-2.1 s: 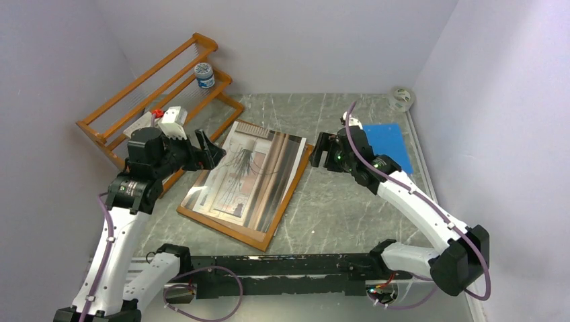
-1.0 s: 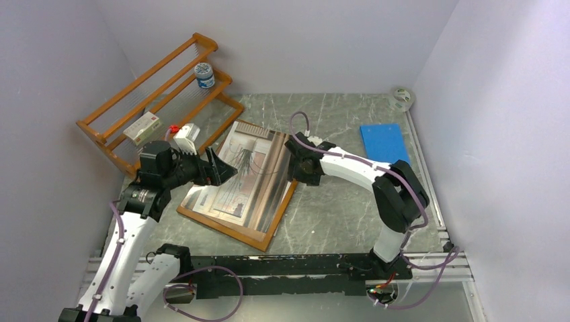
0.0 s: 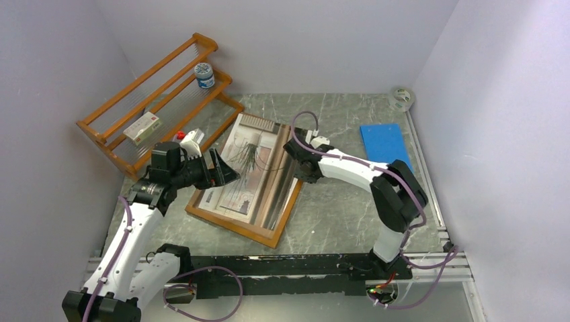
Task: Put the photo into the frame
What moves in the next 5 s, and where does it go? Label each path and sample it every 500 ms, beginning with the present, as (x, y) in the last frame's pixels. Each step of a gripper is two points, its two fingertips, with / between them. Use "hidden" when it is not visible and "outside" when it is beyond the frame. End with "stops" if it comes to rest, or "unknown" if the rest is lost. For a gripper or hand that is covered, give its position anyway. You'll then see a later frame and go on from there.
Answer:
wooden picture frame: (255, 175) (256, 167) (256, 165) (257, 167) (257, 170) (259, 172) (264, 169) (260, 163) (257, 161) (248, 155) (243, 151)
photo print of a plant: (254, 171) (257, 161) (260, 161) (264, 168) (265, 172) (265, 175) stops
clear plastic sheet: (254, 174) (255, 166) (256, 164) (257, 167) (257, 170) (259, 172) (262, 169) (259, 165) (256, 162) (250, 159) (249, 160)
robot's left gripper: (221, 178)/(239, 175) (219, 178)/(237, 173) (233, 179)/(249, 174) (267, 198)/(284, 199) (289, 208)/(299, 210) (290, 207)/(294, 208) (288, 199)/(292, 199) (284, 188)/(289, 189) (262, 168)/(286, 173) (245, 159)/(272, 162) (244, 152)/(271, 156)
robot's right gripper: (301, 176)/(305, 178) (303, 169)/(307, 170) (301, 163)/(305, 165) (302, 172)/(306, 174) (301, 171)/(305, 173) (298, 169)/(307, 174) (292, 164)/(303, 173) (286, 148)/(289, 151) (284, 143)/(286, 146) (280, 138)/(281, 141) (278, 133)/(278, 136)

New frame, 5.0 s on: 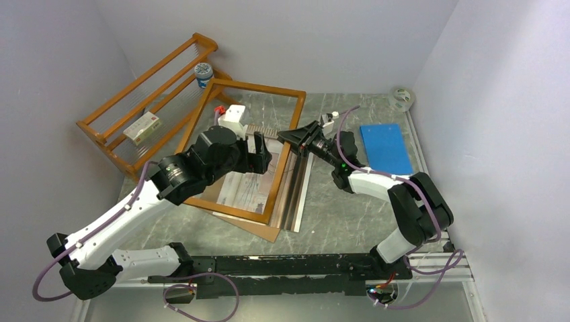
wooden picture frame: (242, 150) (257, 150) (277, 150) (283, 145) (290, 139) (298, 138) (303, 135) (306, 139) (310, 137) (319, 138) (335, 146)
clear plastic sheet: (248, 160) (249, 173) (251, 184) stops
robot's left gripper: (244, 151)/(271, 155) (252, 157)/(277, 164) (284, 165)/(304, 175) (292, 163)/(308, 171) (304, 160)/(307, 163) (311, 160)/(315, 161) (315, 152)/(318, 152) (318, 155)/(321, 155) (316, 150)/(317, 149) (318, 150)/(319, 148) (291, 149)/(306, 147)
robot's right gripper: (278, 133)/(278, 136) (285, 135)/(287, 139) (304, 134)/(307, 138) (309, 134)/(312, 138) (312, 121)/(317, 128) (315, 107)/(321, 120) (321, 108)/(323, 117) (317, 109)/(318, 113) (319, 111)/(320, 115) (318, 110)/(318, 112) (314, 113)/(316, 115)

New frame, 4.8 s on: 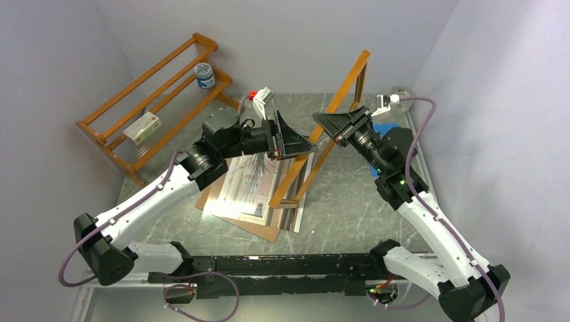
wooden picture frame: (324, 142) (351, 153) (364, 161) (364, 173) (359, 177) stops
robot's left gripper: (308, 151)/(317, 146) (267, 154)/(289, 152) (259, 166)/(282, 165) (256, 171)/(280, 169) (251, 176)/(273, 172) (241, 181)/(264, 176) (222, 181)/(245, 176) (226, 192)/(246, 188) (227, 193)/(245, 188) (230, 192)/(245, 187) (237, 192)/(250, 186)
robot's right gripper: (315, 114)/(316, 116) (318, 126)/(322, 128) (322, 145)/(326, 145) (320, 160)/(324, 161) (312, 162)/(320, 163) (307, 163)/(317, 166) (286, 203)/(298, 209) (283, 218)/(294, 224) (281, 222)/(292, 229) (278, 223)/(287, 229) (277, 211)/(282, 215)

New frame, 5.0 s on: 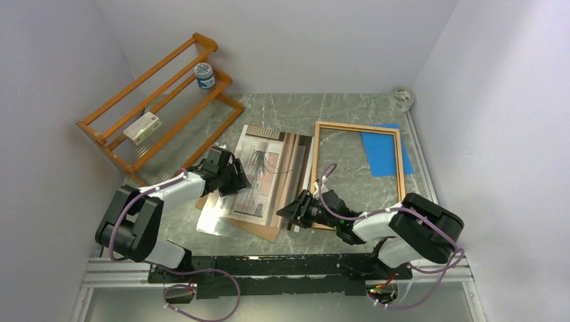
wooden picture frame: (358, 177) (358, 177) (358, 177) (358, 177) (358, 177) (358, 180) (350, 176) (340, 172) (317, 178) stops
clear plastic sheet: (252, 187) (254, 182) (265, 167) (330, 142) (379, 142) (401, 141) (386, 137) (372, 132) (320, 144) (300, 160) (307, 179)
robot's left gripper: (237, 192)/(250, 186) (237, 194)/(251, 189) (233, 185)/(253, 177) (257, 182)/(276, 176) (298, 176)/(314, 174) (312, 180)/(319, 181) (306, 180)/(307, 180) (293, 170)/(294, 170) (265, 178)/(275, 177) (243, 171)/(258, 166) (247, 180)/(266, 173)
robot's right gripper: (277, 212)/(283, 216) (278, 196)/(278, 196) (288, 158)/(288, 158) (345, 137)/(345, 137) (393, 136)/(393, 136) (401, 144)/(401, 144) (388, 145)/(388, 145) (368, 144)/(368, 144) (337, 139)/(337, 139) (321, 147)/(321, 147) (335, 182)/(335, 182)

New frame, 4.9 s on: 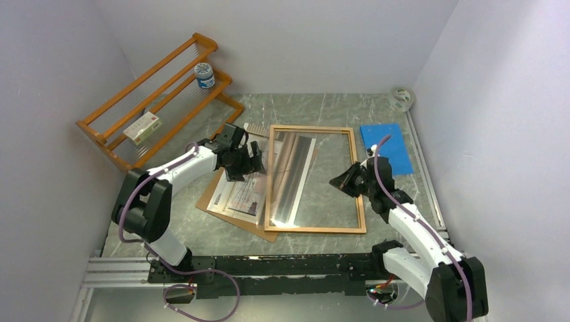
wooden picture frame: (315, 179) (315, 179) (312, 179) (310, 179) (309, 179) (308, 179) stops
robot's left gripper: (245, 179)/(265, 172) (253, 183)/(270, 177) (256, 182)/(271, 177) (259, 179)/(271, 176) stops

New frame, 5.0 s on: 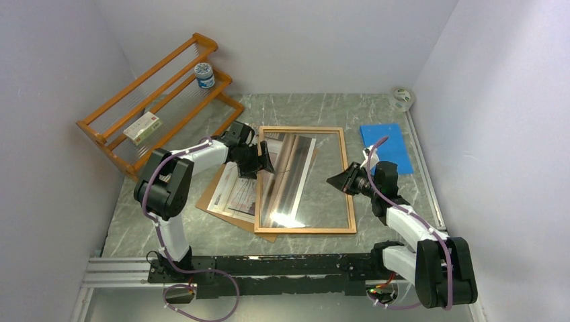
wooden picture frame: (304, 179) (303, 179) (303, 179) (303, 179) (305, 179) (312, 181) (319, 184) stops
clear plastic sheet: (304, 179) (303, 179) (303, 179) (303, 179) (305, 179) (312, 181) (319, 184) stops
robot's left gripper: (257, 178)/(274, 172) (253, 176)/(271, 171) (248, 176)/(267, 171) (251, 175)/(267, 170) (257, 177)/(272, 171) (266, 180)/(280, 175) (267, 181)/(286, 177) (223, 160)/(243, 154) (224, 161)/(240, 154) (232, 145)/(246, 139) (240, 140)/(248, 136)
robot's right gripper: (327, 180)/(329, 180) (324, 180)/(338, 185) (336, 173)/(355, 180) (340, 177)/(353, 183) (338, 183)/(353, 191) (343, 181)/(358, 190) (351, 182)/(368, 193) (340, 168)/(355, 178) (284, 175)/(296, 180) (247, 190)/(258, 193) (243, 192)/(251, 196)

